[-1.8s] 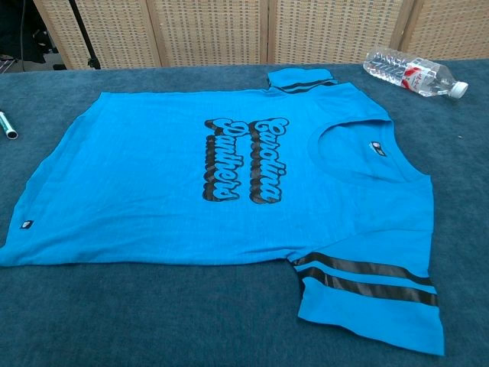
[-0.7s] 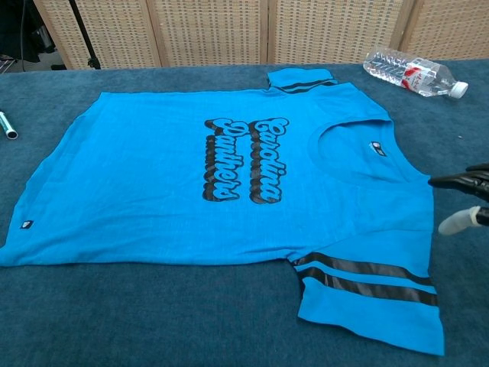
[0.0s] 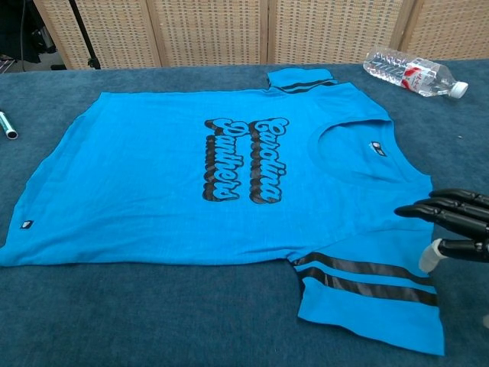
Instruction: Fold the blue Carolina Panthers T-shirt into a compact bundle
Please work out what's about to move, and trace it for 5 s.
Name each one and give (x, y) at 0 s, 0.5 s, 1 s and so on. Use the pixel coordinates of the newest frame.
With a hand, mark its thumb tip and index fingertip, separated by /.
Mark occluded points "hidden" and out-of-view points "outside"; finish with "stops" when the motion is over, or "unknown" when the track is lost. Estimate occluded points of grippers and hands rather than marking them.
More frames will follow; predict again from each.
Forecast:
left robot hand: outside outside outside outside outside (0, 248)/(6, 206) (0, 253)/(10, 209) (0, 260)/(22, 217) (6, 267)/(33, 226) (11, 262)/(34, 233) (13, 252)/(23, 242)
right robot hand: (484, 321)/(423, 270) (451, 321)/(402, 280) (435, 308)/(398, 289) (433, 305)/(408, 295) (439, 295)/(417, 286) (445, 281)/(421, 273) (446, 275)/(423, 267) stops

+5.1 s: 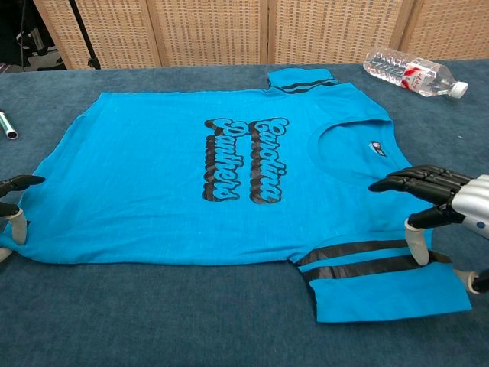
blue Carolina Panthers T-shirt: (238, 190) (238, 190) (245, 208) (246, 227) (245, 245) (244, 256) (244, 259) (244, 257) (245, 204) (248, 172) (240, 167)
left robot hand: (13, 250)/(21, 244) (10, 246)/(17, 241) (0, 262)/(0, 255) (0, 298)/(0, 290) (0, 330)/(0, 321) (0, 349)/(0, 339) (0, 348)/(0, 339) (0, 288)/(0, 279) (3, 201)/(10, 193) (26, 135)/(34, 128) (62, 122)/(67, 117)
right robot hand: (447, 272)/(423, 265) (449, 283)/(425, 275) (477, 328)/(454, 319) (486, 356)/(479, 353) (487, 365)/(487, 365) (487, 365)/(487, 365) (487, 365)/(487, 365) (487, 313)/(487, 301) (476, 173)/(461, 163) (436, 70)/(407, 60) (378, 67)/(360, 63)

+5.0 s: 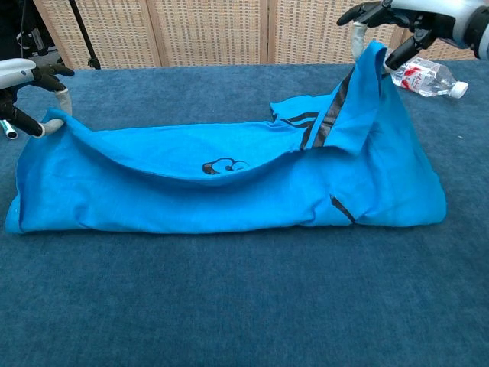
blue Carolina Panthers T-shirt: (240, 167) (234, 161) (231, 157) (237, 159) (238, 160) (237, 162) stops
left robot hand: (62, 122)/(67, 117) (68, 121)/(73, 115) (72, 121)/(77, 114) (75, 113)/(80, 81) (67, 102)/(73, 62) (58, 95)/(63, 55) (56, 97)/(63, 55) (50, 95)/(60, 52) (41, 106)/(60, 62) (44, 126)/(71, 80) (39, 161)/(73, 112)
right robot hand: (378, 67)/(360, 63) (360, 63)/(347, 57) (350, 63)/(341, 58) (347, 72)/(338, 66) (348, 75)/(340, 69) (344, 84)/(335, 46) (344, 67)/(335, 17) (344, 55)/(339, 2) (384, 76)/(369, 11) outside outside

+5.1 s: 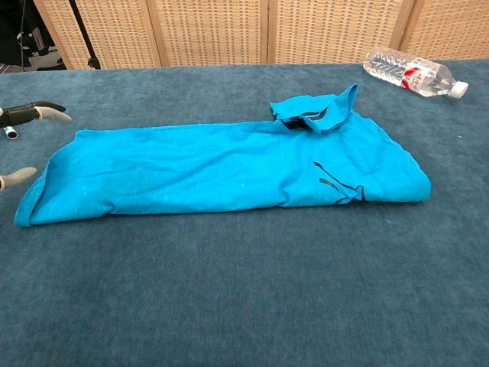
blue Carolina Panthers T-shirt: (236, 164) (236, 164) (236, 164) (236, 164) (237, 163) (237, 163) (235, 163) (232, 164) (221, 166) (183, 172) (135, 178)
left robot hand: (36, 170)/(72, 121) (8, 203)/(47, 151) (15, 242)/(57, 171) (27, 229)/(64, 163) (34, 212)/(69, 156) (41, 205)/(63, 174) (39, 202)/(43, 191) (27, 198)/(30, 187) (18, 199)/(22, 188) (3, 197)/(4, 187) outside

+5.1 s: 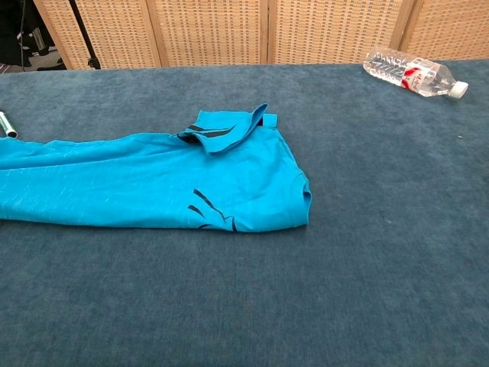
blue Carolina Panthers T-shirt: (125, 180) (113, 182) (138, 180) (175, 175) (189, 181) stops
left robot hand: outside outside outside (150, 133)/(161, 120) (237, 178)/(260, 149) (257, 182)/(306, 100) (244, 151)/(278, 74) (223, 138)/(245, 79) (203, 138)/(216, 101) (195, 143)/(202, 124) (196, 146)/(203, 132)

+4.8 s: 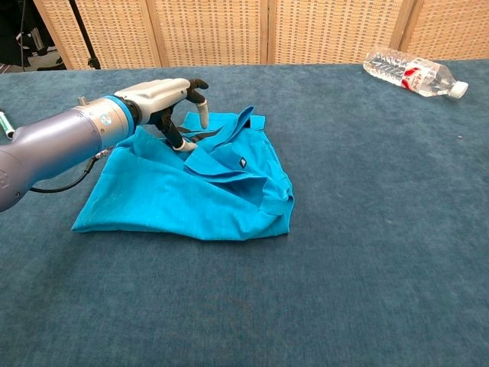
left robot hand: (197, 146)/(205, 128) (195, 146)/(199, 138) (192, 140)/(196, 136) (190, 127)/(193, 125) (189, 115)/(191, 113) (186, 108)/(190, 91) (183, 108)/(189, 63) (176, 137)/(198, 77) (189, 169)/(220, 122) (209, 181)/(238, 149) (217, 184)/(243, 156)

